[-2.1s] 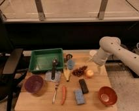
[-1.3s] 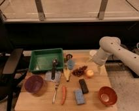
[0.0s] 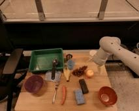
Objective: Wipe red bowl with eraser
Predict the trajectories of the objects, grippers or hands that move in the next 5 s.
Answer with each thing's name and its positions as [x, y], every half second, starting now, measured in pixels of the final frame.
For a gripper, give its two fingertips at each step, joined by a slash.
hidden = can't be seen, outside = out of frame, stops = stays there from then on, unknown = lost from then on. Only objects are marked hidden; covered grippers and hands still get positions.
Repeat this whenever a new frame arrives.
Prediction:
black eraser: [84, 86] [84, 86] [84, 86] [84, 86] [84, 86] [84, 86] [84, 86] [86, 85] [92, 82] [105, 83] [110, 90]
robot's right gripper: [98, 76]/[86, 65] [103, 79]/[90, 69] [98, 80]/[83, 74] [96, 81]/[80, 77] [91, 81]/[76, 80] [89, 84]/[74, 82] [88, 85]/[76, 83] [84, 85]/[80, 84] [91, 80]/[90, 80] [106, 80]/[105, 80] [112, 89]/[110, 88]

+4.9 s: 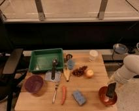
black eraser: [111, 90] [108, 93] [108, 94] [107, 94] [107, 92] [106, 89] [109, 92] [113, 92] [108, 90] [106, 94] [112, 97]
robot's right gripper: [112, 88]/[111, 87] [109, 91]/[108, 90] [107, 89]/[106, 89] [108, 92]/[107, 92] [110, 88]/[109, 88] [106, 85]/[106, 84] [108, 91]/[108, 91] [114, 90]/[113, 89] [109, 86]/[108, 86] [107, 91]/[106, 91] [114, 94]/[113, 93]

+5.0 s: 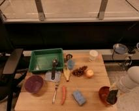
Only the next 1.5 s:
black eraser: [112, 97] [108, 88] [109, 92] [110, 97]
robot's right gripper: [114, 94]/[113, 93] [109, 86]/[109, 85] [106, 90]/[105, 89] [111, 94]/[110, 93]

